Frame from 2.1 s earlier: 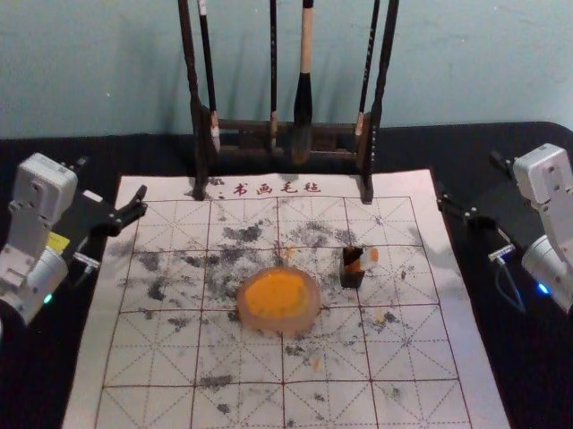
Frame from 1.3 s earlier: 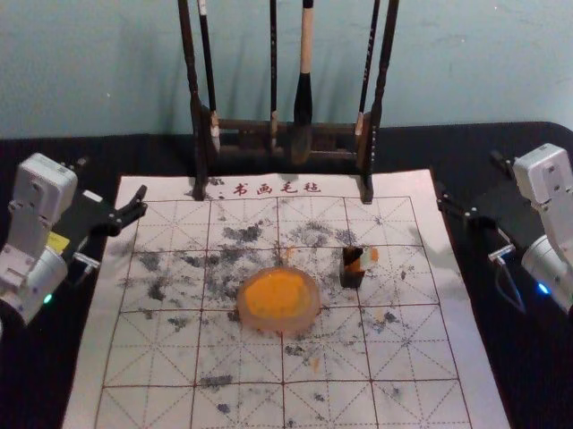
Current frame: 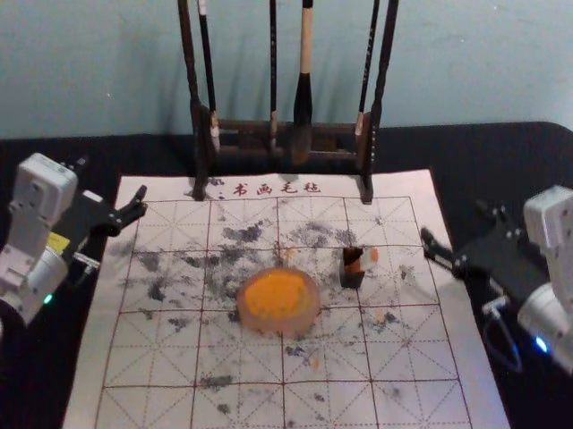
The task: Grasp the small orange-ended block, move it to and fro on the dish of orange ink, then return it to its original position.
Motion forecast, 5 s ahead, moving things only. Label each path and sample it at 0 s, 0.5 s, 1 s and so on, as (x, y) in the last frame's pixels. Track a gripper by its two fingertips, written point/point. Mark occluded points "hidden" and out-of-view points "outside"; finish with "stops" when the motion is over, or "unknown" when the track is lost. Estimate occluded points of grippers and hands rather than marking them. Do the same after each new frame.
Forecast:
small orange ink stick: (361, 262) (361, 262) (361, 262) (361, 262) (361, 262) (363, 262) (366, 260) (364, 254) (360, 234) (355, 214) (316, 229)
robot's right gripper: (425, 229)/(477, 203) (379, 286)/(427, 255) (352, 270)/(400, 244) (349, 262)/(397, 238) (353, 260)/(391, 241) (366, 254)/(381, 247) (371, 253)/(378, 250) (368, 249)/(376, 245) (371, 228)/(379, 224) (361, 203)/(367, 197) (317, 210)/(322, 203)

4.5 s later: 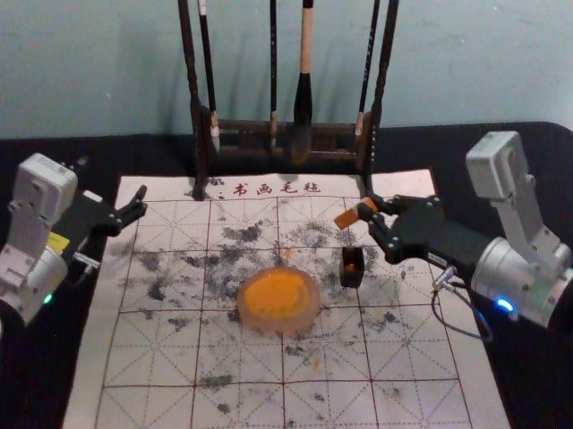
small orange ink stick: (355, 214) (316, 229) (289, 245) (280, 264) (285, 265) (289, 263) (294, 272) (298, 282) (289, 294) (279, 296) (271, 284)
robot's right gripper: (361, 203)/(367, 197) (317, 210)/(322, 203) (286, 238)/(289, 229) (280, 254)/(282, 246) (283, 255)/(285, 246) (289, 253)/(291, 244) (296, 258)/(298, 249) (298, 272)/(300, 263) (289, 284)/(291, 275) (279, 284)/(280, 275) (270, 273)/(272, 264)

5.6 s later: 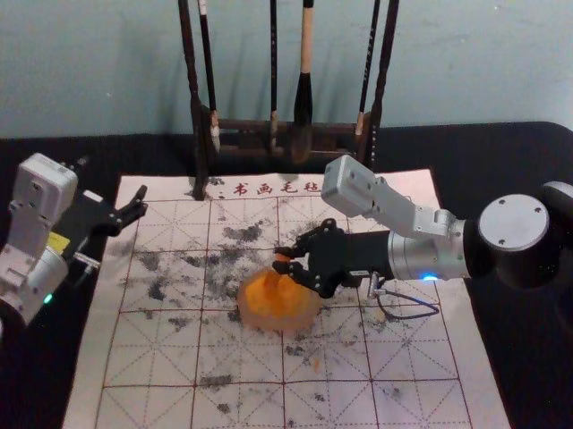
small orange ink stick: (276, 273) (284, 274) (293, 275) (293, 287) (282, 295) (274, 290) (270, 279) (282, 272) (289, 278) (295, 287) (287, 295)
robot's right gripper: (275, 262)/(277, 253) (286, 258)/(288, 249) (293, 263)/(294, 254) (295, 278)/(296, 269) (281, 286)/(283, 276) (268, 278)/(269, 269) (269, 268)/(271, 259) (281, 260)/(283, 251) (292, 263)/(294, 254) (297, 275)/(299, 266) (288, 286)/(289, 277)

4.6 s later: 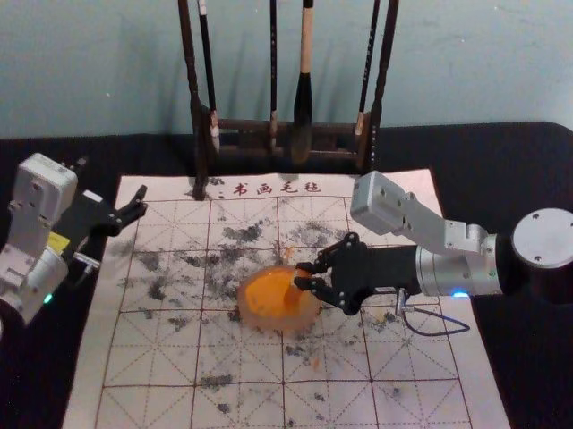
small orange ink stick: (296, 289) (285, 297) (272, 294) (276, 285) (280, 277) (285, 264) (293, 244) (317, 219) (357, 203) (370, 221) (367, 237)
robot's right gripper: (296, 278)/(298, 269) (284, 287)/(286, 278) (271, 283)/(273, 274) (269, 271)/(271, 262) (278, 262)/(280, 253) (282, 260)/(285, 251) (288, 245)/(290, 236) (314, 205)/(317, 196) (368, 183)/(373, 176) (375, 210)/(381, 204) (372, 226)/(378, 219)

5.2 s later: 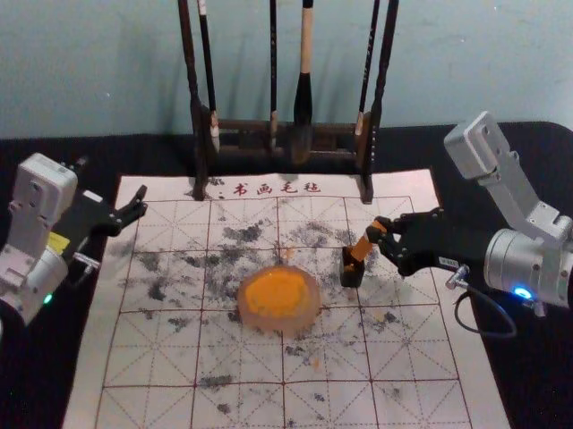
small orange ink stick: (367, 241) (363, 245) (364, 246) (364, 250) (362, 252) (360, 254) (361, 255) (360, 259) stops
robot's right gripper: (370, 228)/(376, 222) (366, 231)/(371, 225) (368, 231)/(374, 226) (368, 236)/(374, 230) (366, 240)/(371, 234) (360, 242)/(366, 237) (361, 244)/(367, 239) (360, 244)/(368, 238) (348, 251)/(375, 231) (342, 257)/(382, 225) (366, 200)/(415, 168)

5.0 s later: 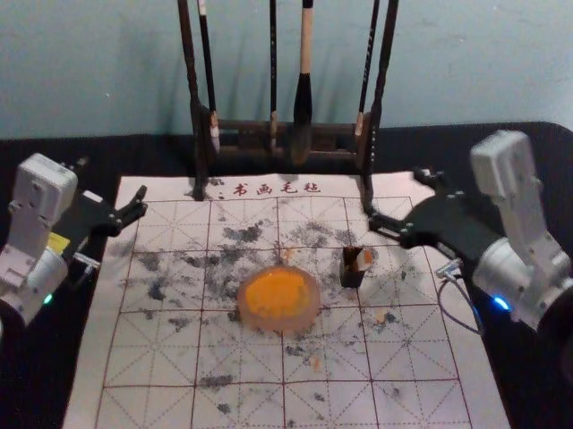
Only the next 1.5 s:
robot's right gripper: (366, 200)/(415, 168) (406, 219)/(460, 196) stops

